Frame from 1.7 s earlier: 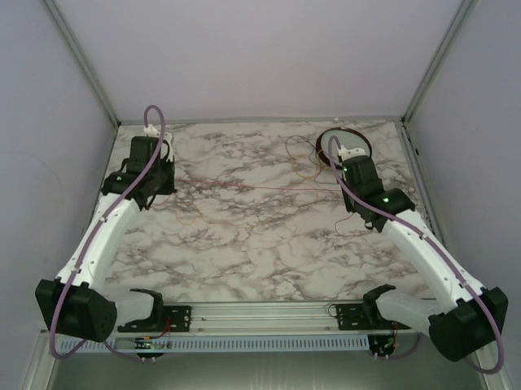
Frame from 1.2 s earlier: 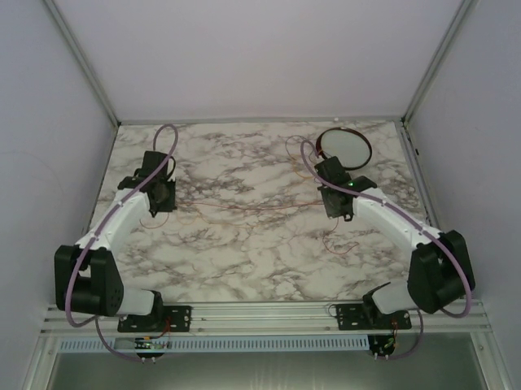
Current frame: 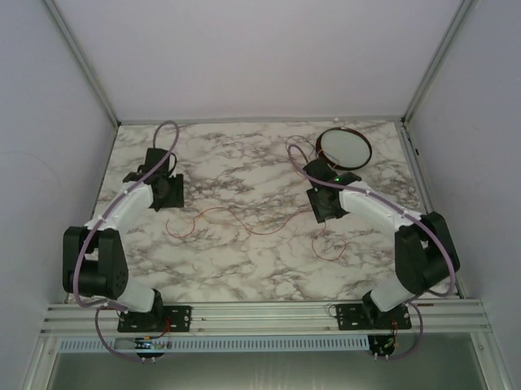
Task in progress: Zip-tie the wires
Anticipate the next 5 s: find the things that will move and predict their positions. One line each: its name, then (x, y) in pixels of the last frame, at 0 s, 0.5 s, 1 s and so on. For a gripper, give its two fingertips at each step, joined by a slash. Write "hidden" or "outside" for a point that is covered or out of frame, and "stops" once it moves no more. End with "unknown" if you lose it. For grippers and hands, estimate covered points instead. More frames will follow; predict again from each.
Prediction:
purple wire: (311, 158) (311, 158) (311, 158) (311, 158) (311, 158) (311, 158) (311, 158) (311, 158) (312, 159) (316, 158) (322, 153)
robot's left gripper: (163, 206)/(179, 205) (143, 164)/(174, 161) (161, 158)/(189, 159) (169, 159)/(195, 162) (177, 156)/(200, 160) (190, 156)/(211, 161) (194, 162)/(214, 167) (197, 164)/(217, 169) (203, 166)/(222, 171) (215, 167)/(233, 174) (259, 163)/(277, 175)
robot's right gripper: (325, 219)/(340, 214) (331, 193)/(353, 192) (333, 174)/(353, 179) (328, 183)/(345, 189) (336, 182)/(336, 182) (336, 164)/(343, 166) (313, 177)/(325, 176) (314, 187)/(325, 185) (322, 190)/(323, 190) (326, 177)/(327, 177) (332, 129)/(333, 129)

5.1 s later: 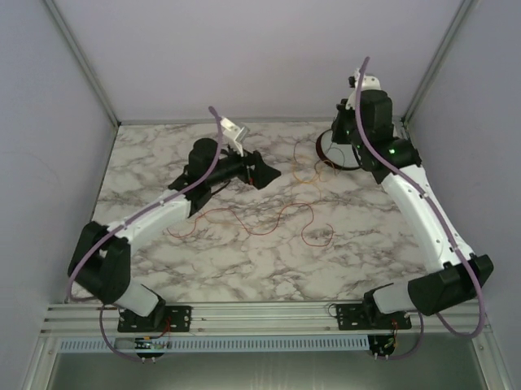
purple wire: (322, 152) (327, 142) (325, 144) (323, 145) (320, 147) (306, 138) (306, 127) (304, 118) (299, 114) (278, 100) (247, 94)
robot's left gripper: (263, 160)/(281, 172) (295, 143)/(313, 157) (296, 115)/(316, 134) (317, 119)/(334, 141) (332, 127)/(332, 128) (313, 107)/(313, 108) (300, 73)/(301, 73) (296, 78)/(297, 79) (290, 74)/(291, 74) (237, 76)/(237, 76) (185, 136)/(186, 136)
robot's right gripper: (333, 125)/(334, 125) (341, 109)/(341, 109) (333, 125)/(334, 125) (327, 130)/(328, 130) (329, 133)/(329, 132) (328, 138)/(339, 136) (316, 178)/(340, 177) (301, 171)/(323, 167) (299, 162)/(308, 159) (312, 148)/(313, 148) (315, 72)/(315, 72)

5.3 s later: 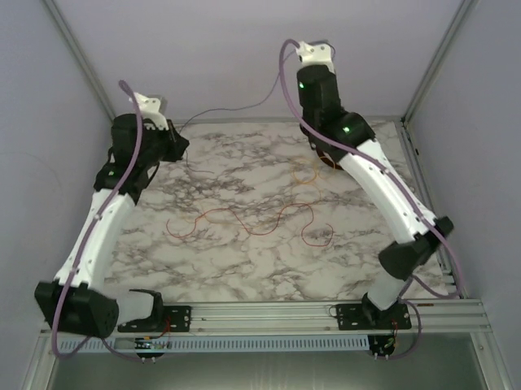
purple wire: (247, 108) (254, 165) (257, 185) (258, 200) (256, 207) (251, 211) (251, 211) (251, 210) (251, 210) (263, 210) (271, 213)
robot's left gripper: (187, 141)/(187, 141) (188, 172)/(189, 172) (178, 190)/(179, 190) (176, 212)/(176, 212) (180, 219)/(180, 219) (180, 221)/(180, 221) (180, 223)/(184, 223) (181, 223)/(184, 223) (180, 227)/(182, 227) stops
robot's right gripper: (330, 92)/(331, 92) (358, 183)/(359, 183) (339, 211)/(339, 211) (326, 223)/(327, 222) (323, 229)/(330, 225) (313, 228)/(331, 220) (315, 214)/(336, 208) (319, 215)/(336, 212) (324, 217)/(325, 217) (369, 206)/(370, 206) (384, 216)/(391, 216)

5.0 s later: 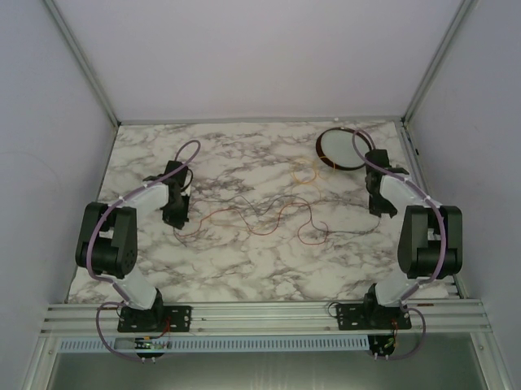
yellow wire: (311, 170) (311, 170) (311, 170) (311, 170) (313, 170) (324, 174) (331, 190) (333, 193) (332, 193) (330, 163) (324, 139)
robot's left gripper: (179, 228)/(181, 228) (169, 207)/(186, 208) (159, 176)/(189, 178) (167, 162)/(196, 166) (189, 152)/(214, 161) (259, 145)/(277, 166) (316, 123)/(329, 150) (335, 151)/(339, 170) (347, 162)/(347, 162) (331, 130)/(331, 130) (317, 102)/(317, 103)
robot's right gripper: (383, 216)/(391, 216) (366, 188)/(383, 190) (333, 173)/(347, 176) (331, 174)/(335, 175) (331, 161)/(332, 161) (342, 156)/(342, 156) (346, 172)/(347, 172) (349, 171)/(350, 171) (348, 168)/(348, 168) (345, 163)/(370, 158) (330, 165)/(351, 166)

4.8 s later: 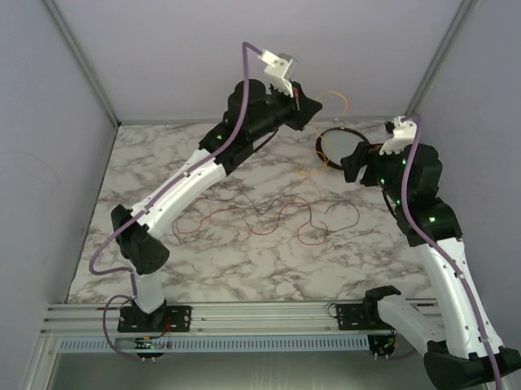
yellow wire: (324, 138) (324, 141) (323, 144) (322, 148) (301, 150) (276, 172) (269, 203) (267, 220) (266, 227) stops
robot's left gripper: (321, 105)/(321, 105) (319, 108)/(319, 108) (320, 110)/(321, 110) (322, 114)/(323, 114) (310, 116)/(310, 116) (203, 129)/(203, 129) (195, 206)/(195, 205) (195, 217)/(195, 217) (196, 225)/(196, 225) (192, 232)/(199, 228) (182, 227)/(198, 215)
robot's right gripper: (341, 159)/(366, 158) (327, 166)/(345, 170) (318, 175)/(334, 181) (313, 180)/(324, 187) (320, 193)/(320, 193) (349, 193)/(350, 193) (351, 205)/(351, 205) (346, 214)/(346, 214) (342, 218)/(343, 217) (341, 214)/(345, 214) (336, 199)/(350, 199)

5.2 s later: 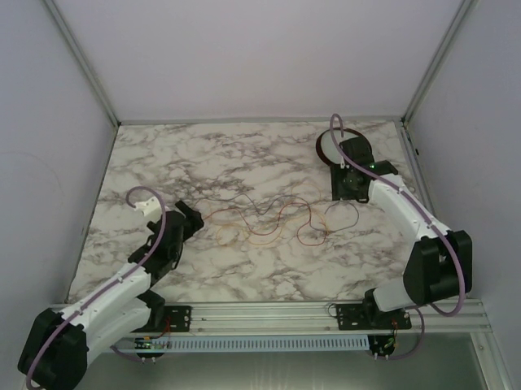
robot's left gripper: (180, 225)/(198, 212) (200, 235)/(223, 227) (196, 233)/(223, 227) (193, 239)/(221, 235) (165, 248)/(192, 239) (162, 238)/(189, 228) (157, 202)/(185, 192) (163, 191)/(192, 183) (172, 191)/(201, 186) stops
robot's right gripper: (337, 198)/(351, 197) (332, 193)/(347, 192) (333, 190)/(349, 189) (335, 191)/(351, 190) (335, 189)/(351, 188) (341, 193)/(357, 194) (359, 177)/(388, 185) (388, 197)/(405, 206) (387, 185)/(399, 190) (381, 187)/(391, 191) (380, 189)/(389, 192)

